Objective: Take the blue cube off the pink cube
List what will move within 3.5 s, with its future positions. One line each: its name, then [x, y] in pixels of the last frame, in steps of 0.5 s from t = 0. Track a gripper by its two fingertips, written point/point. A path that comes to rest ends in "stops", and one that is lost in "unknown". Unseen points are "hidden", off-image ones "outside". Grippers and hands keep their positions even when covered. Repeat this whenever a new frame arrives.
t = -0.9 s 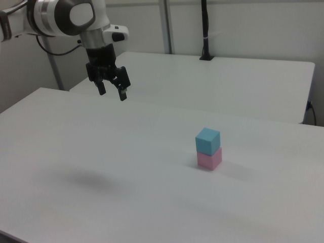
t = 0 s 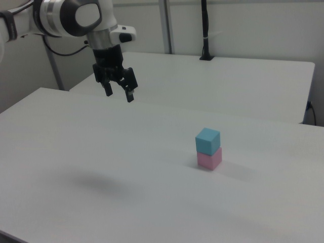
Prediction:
blue cube: [208, 141] [208, 141] [208, 141] [206, 140] [196, 136] [185, 132] [176, 130] [170, 138]
gripper: [131, 101]/[112, 96] [160, 110]/[139, 105] [204, 129]/[183, 123] [218, 139]/[197, 133] [219, 139]/[200, 134] [212, 133]/[200, 130] [179, 127]/[169, 125] [177, 136]/[164, 133]

